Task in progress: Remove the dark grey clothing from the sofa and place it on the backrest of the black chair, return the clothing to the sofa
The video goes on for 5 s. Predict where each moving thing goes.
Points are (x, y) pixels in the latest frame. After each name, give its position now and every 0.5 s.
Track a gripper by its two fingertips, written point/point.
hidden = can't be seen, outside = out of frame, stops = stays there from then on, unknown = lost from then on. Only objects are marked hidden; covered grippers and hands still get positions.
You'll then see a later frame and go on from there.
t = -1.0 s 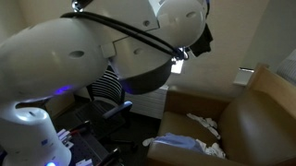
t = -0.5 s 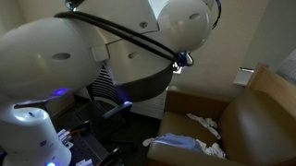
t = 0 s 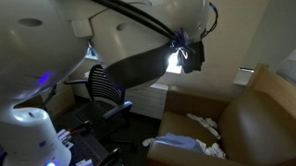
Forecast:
dark grey clothing: (193, 53) (194, 53) (195, 57) (194, 69) (190, 87) (189, 102) (192, 111) (194, 121) (196, 130) (194, 138) (193, 146)
gripper: (189, 13)/(189, 13) (195, 18)/(195, 18) (199, 24)/(198, 24) (210, 36)/(210, 35) (202, 60)/(202, 59) (195, 73)/(195, 73) (209, 98)/(208, 98) (208, 97)/(208, 97) (213, 107)/(213, 107) (214, 106)/(213, 106) (208, 109)/(204, 104)

